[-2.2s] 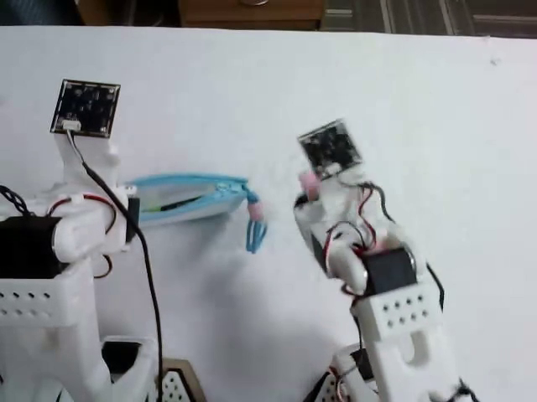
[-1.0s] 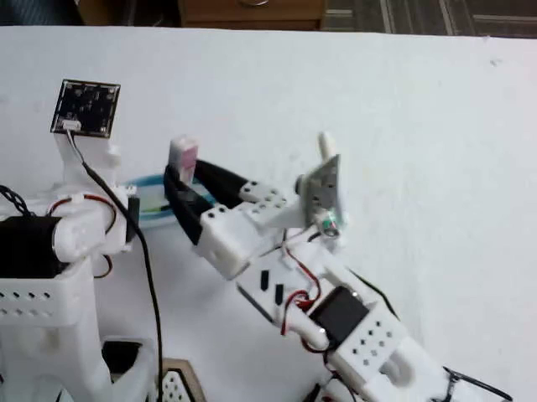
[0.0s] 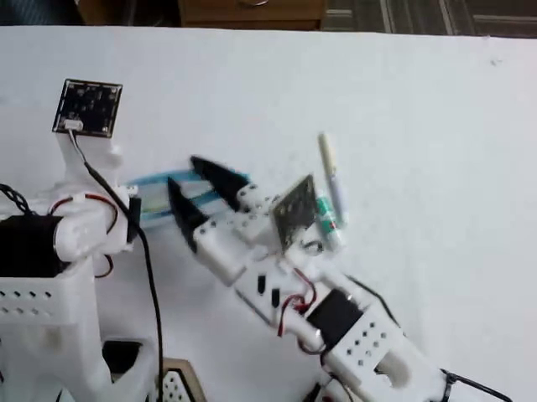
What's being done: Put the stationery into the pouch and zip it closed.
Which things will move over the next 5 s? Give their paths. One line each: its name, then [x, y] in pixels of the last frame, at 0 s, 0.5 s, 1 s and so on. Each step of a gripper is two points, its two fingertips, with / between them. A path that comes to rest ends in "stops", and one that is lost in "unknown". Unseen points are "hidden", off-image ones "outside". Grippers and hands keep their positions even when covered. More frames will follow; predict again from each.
cream and lilac pen: [333, 179] hidden hidden hidden [304, 173] [294, 141] [285, 109] [261, 127] [228, 178] [266, 196] [278, 220]
right gripper: [169, 177]/[190, 157] [218, 176]/[239, 162] [267, 175]/[288, 166] [298, 173]/[315, 168] [300, 168]/[310, 164] [296, 156]/[308, 152] [292, 145]/[306, 140] [279, 166]/[292, 159] [260, 209]/[270, 199] [292, 229]/[303, 218] [294, 246]/[305, 237]

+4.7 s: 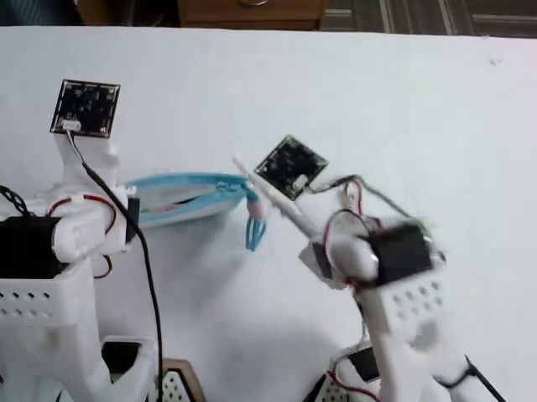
blue-trimmed mesh zipper pouch: [185, 199] [185, 199] [185, 199] [181, 188] [179, 183] [182, 193] stops
pink and white eraser: [170, 208] [170, 208] [170, 208] [161, 200] [154, 199] [167, 202] stops
cream and lilac pen: [281, 203] [275, 230] [268, 234] [256, 205] hidden hidden [295, 148] [238, 132] [220, 129] [206, 130] [185, 164]
black and green pen: [180, 203] [180, 203] [180, 203] [176, 190] [170, 185] [176, 193] stops
right gripper: [305, 236]/[316, 226] [287, 252]/[297, 244] [276, 251]/[285, 244] [262, 224]/[272, 216] [249, 210]/[259, 203] [273, 185]/[285, 179] [288, 124]/[308, 123] [240, 101]/[261, 103] [222, 96]/[245, 96] [205, 101]/[227, 98] [189, 129]/[227, 114]

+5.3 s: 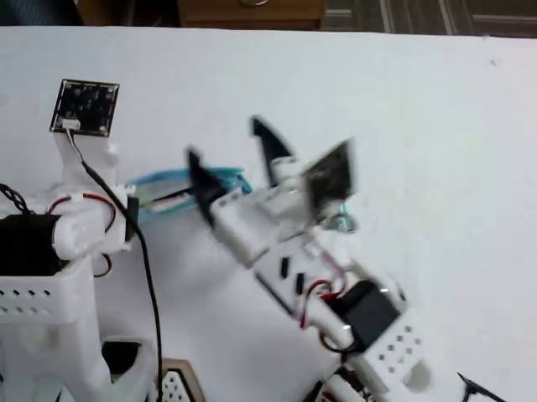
green and white glue stick: [338, 218] [338, 218] [338, 218] [340, 219] [355, 221] [322, 199] [277, 172] [186, 152] [185, 173] [177, 197] [178, 197]
right gripper: [190, 148]/[254, 117] [311, 155]/[357, 142] [304, 164]/[345, 154] [324, 171]/[349, 167] [342, 165]/[367, 163] [320, 150]/[343, 146] [289, 134]/[309, 127] [186, 113]/[206, 105] [180, 137]/[198, 129] [191, 156]/[238, 132] [243, 186]/[298, 167]

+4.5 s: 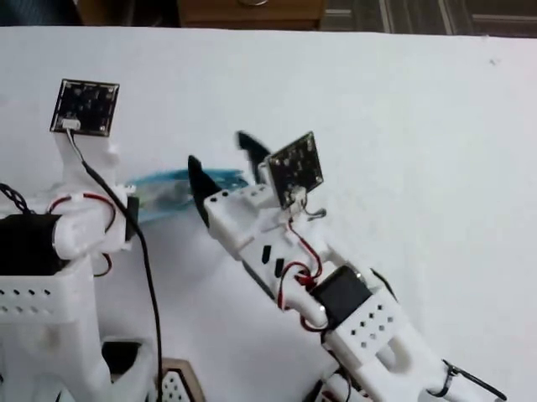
blue-trimmed mesh zipper pouch: [182, 193] [182, 193] [182, 193] [182, 193] [182, 193] [182, 193] [182, 193] [182, 190] [182, 187] [185, 191] [197, 220]
green and white glue stick: [177, 197] [178, 197] [179, 198] [179, 198] [179, 198] [179, 198] [179, 198] [178, 196] [178, 194] [181, 198] [198, 223]
left gripper: [126, 203]/[133, 211] [126, 203]/[133, 211] [126, 203]/[133, 211] [126, 203]/[133, 211] [126, 203]/[133, 211] [126, 203]/[133, 211] [126, 203]/[133, 211] [127, 195]/[134, 202] [128, 187]/[136, 194] [123, 170]/[143, 176] [99, 116]/[171, 119]
right gripper: [191, 156]/[238, 132] [243, 186]/[298, 167] [283, 215]/[341, 195] [269, 206]/[321, 183] [263, 216]/[310, 193] [251, 221]/[298, 192] [238, 213]/[287, 180] [258, 189]/[290, 160] [277, 166]/[292, 140] [289, 131]/[292, 110] [271, 48]/[279, 41]

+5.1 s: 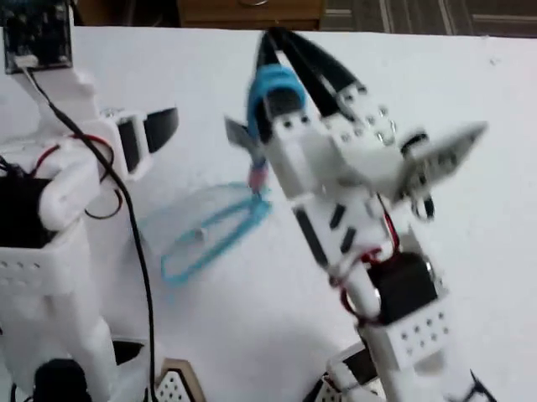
blue-trimmed mesh zipper pouch: [200, 226] [174, 180] [192, 195] [196, 196] [182, 171] [182, 164] [200, 200] [178, 213] [161, 200] [209, 176] [218, 172]
pink and white eraser: hidden [171, 210] hidden hidden [183, 198] [194, 190] hidden hidden hidden [199, 206] hidden
cream and lilac pen: hidden hidden hidden hidden hidden hidden hidden hidden [177, 239] [214, 213] hidden
green and white glue stick: [201, 229] [171, 191] [191, 200] [193, 200] [184, 179] [188, 174] hidden [179, 214] [168, 210] [196, 189] [201, 185]
black and green pen: hidden hidden [183, 209] hidden [183, 209] hidden hidden hidden [173, 247] [176, 208] [181, 208]
left gripper: [94, 106]/[176, 108] [36, 106]/[96, 102] [14, 234]/[34, 233] [130, 256]/[144, 263] [116, 201]/[128, 206] [105, 163]/[118, 165] [112, 128]/[150, 134] [67, 131]/[117, 133] [14, 169]/[65, 175] [58, 234]/[116, 229] [64, 206]/[125, 205]
right gripper: [267, 32]/[276, 28] [208, 0]/[220, 0] [187, 0]/[199, 0] [167, 0]/[179, 0] [161, 0]/[173, 0] [121, 0]/[134, 0] [97, 0]/[112, 0] [140, 0]/[154, 0] [145, 0]/[158, 0] [155, 0]/[168, 0] [174, 0]/[188, 0]

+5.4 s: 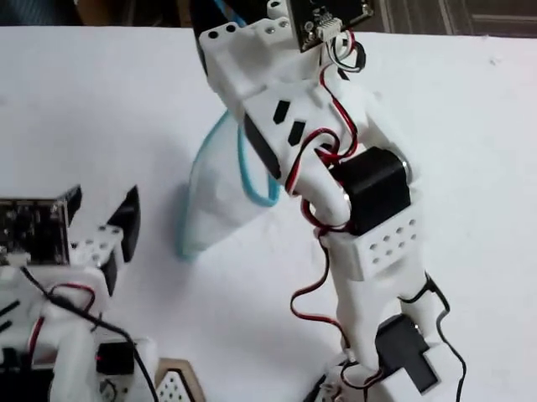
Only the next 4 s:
blue-trimmed mesh zipper pouch: [228, 174] [227, 173] [225, 172] [223, 172] [222, 155] [246, 164] [258, 171] [207, 162] [188, 169]
green and white glue stick: [216, 189] hidden hidden hidden [216, 157] hidden hidden hidden [176, 183]
left gripper: [80, 185]/[136, 185] [131, 186]/[189, 192] [183, 186]/[243, 199] [223, 173]/[275, 190] [122, 166]/[172, 168] [100, 188]/[155, 190] [62, 219]/[117, 213] [44, 226]/[100, 216] [22, 221]/[82, 206]
right gripper: [190, 0]/[205, 0] [182, 0]/[196, 0] [174, 0]/[188, 0] [174, 0]/[188, 0] [211, 0]/[226, 0] [183, 28]/[198, 24] [158, 61]/[172, 55] [88, 37]/[103, 32] [56, 6]/[70, 5]

